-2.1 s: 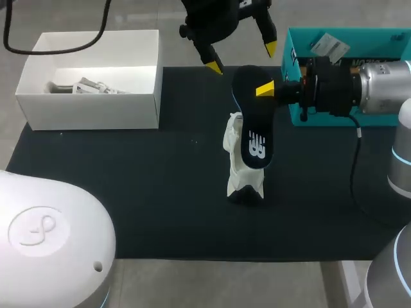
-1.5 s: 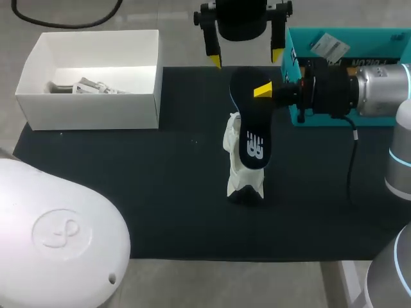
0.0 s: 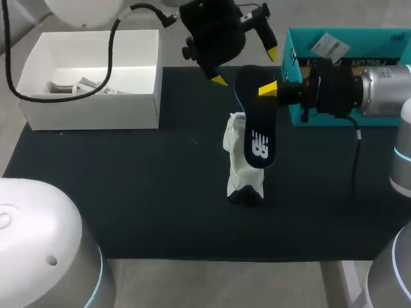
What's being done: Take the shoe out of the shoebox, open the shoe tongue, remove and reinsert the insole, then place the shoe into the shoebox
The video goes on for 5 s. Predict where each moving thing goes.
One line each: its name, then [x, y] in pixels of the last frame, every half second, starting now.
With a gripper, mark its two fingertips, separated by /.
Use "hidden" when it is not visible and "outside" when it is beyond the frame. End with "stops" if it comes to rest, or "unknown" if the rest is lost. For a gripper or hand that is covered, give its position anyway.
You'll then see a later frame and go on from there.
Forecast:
black insole: [257, 116] [260, 110] [259, 101] [261, 100] [259, 105] [259, 107] [259, 108] [255, 114] [250, 121] [248, 126] [247, 127]
robot's left gripper: [269, 58]/[229, 80] [250, 58]/[218, 86] [248, 65]/[231, 98] [248, 73]/[247, 95] [251, 81]/[250, 95] [254, 90]/[253, 94] [254, 95]/[254, 96] [253, 99]/[252, 100] [245, 108]/[245, 109] [243, 112]/[243, 113] [242, 113]/[242, 114]
robot's right gripper: [259, 94]/[259, 95] [262, 88]/[262, 90] [261, 78]/[261, 80] [262, 78]/[262, 80] [259, 83]/[259, 85] [258, 83]/[258, 85] [258, 82]/[257, 85] [275, 81]/[273, 107] [292, 86]/[293, 117] [298, 118]/[305, 142] [344, 100]/[357, 120]

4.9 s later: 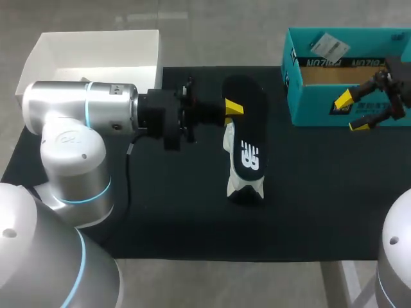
black insole: [247, 127] [247, 127] [249, 127] [250, 139] [248, 159] [244, 169] [252, 170] [261, 167] [257, 170] [251, 171] [250, 169]
robot's left gripper: [243, 113]/[243, 114] [242, 116]/[242, 117] [244, 114]/[244, 115] [244, 120]/[244, 121] [241, 147]/[241, 148] [237, 154]/[236, 156] [248, 160]/[248, 161] [259, 159]/[258, 160] [250, 162]/[249, 163] [247, 163]/[247, 164] [246, 162]/[246, 163]
robot's right gripper: [336, 110]/[348, 129] [376, 80]/[392, 101] [379, 82]/[396, 103] stops

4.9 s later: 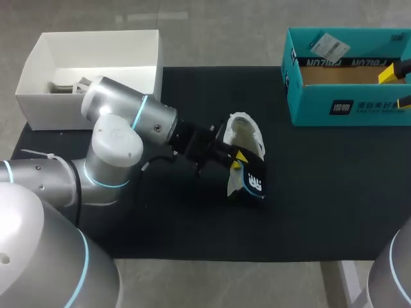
black insole: [250, 170] [250, 166] [250, 165] [250, 166] [249, 164] [248, 159] [247, 157] [247, 157] [247, 155] [246, 151] [246, 150]
robot's left gripper: [247, 164]/[246, 165] [246, 161]/[245, 162] [244, 158]/[243, 159] [251, 155]/[246, 167] [248, 164]/[247, 166] [246, 161]/[246, 162] [240, 161]/[240, 161] [248, 152]/[242, 166] [245, 165]/[244, 167] [241, 159]/[241, 159] [240, 159]/[240, 159]

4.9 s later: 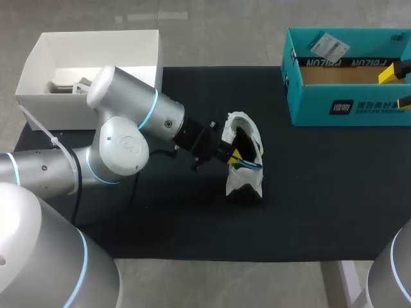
robot's left gripper: [240, 160]/[240, 161] [245, 155]/[241, 162] [246, 159]/[240, 169] [242, 163]/[242, 163] [244, 162]/[244, 162] [246, 156]/[241, 164] [243, 165]/[243, 166] [242, 151]/[242, 151] [242, 156]/[242, 156] [244, 164]/[244, 164] [248, 175]/[248, 175]

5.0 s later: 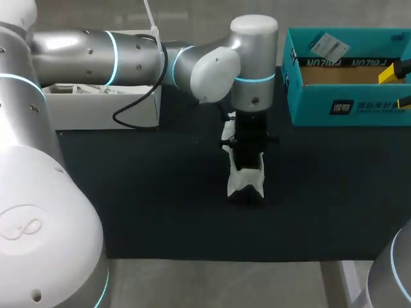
robot's left gripper: [248, 175]/[248, 175] [249, 174]/[249, 174] [247, 182]/[247, 182] [249, 178]/[249, 178] [245, 159]/[245, 159] [255, 154]/[239, 156] [259, 149]/[229, 153] [254, 138]/[238, 141] [243, 153]/[243, 153] [243, 136]/[243, 136] [244, 137]/[244, 137]

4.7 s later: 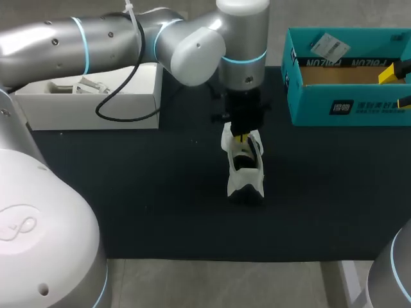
white sneaker: [244, 157] [244, 157] [244, 157] [244, 157] [244, 157] [244, 157] [244, 157] [244, 157] [245, 151] [247, 128] [247, 107]
robot's left gripper: [240, 141]/[240, 141] [244, 137]/[244, 137] [242, 143]/[242, 143] [245, 147]/[243, 151] [254, 157]/[256, 181] [253, 165]/[252, 193] [243, 169]/[244, 197] [246, 175]/[247, 200] [246, 188]/[247, 193] [250, 168]/[249, 171] [235, 127]/[234, 130]

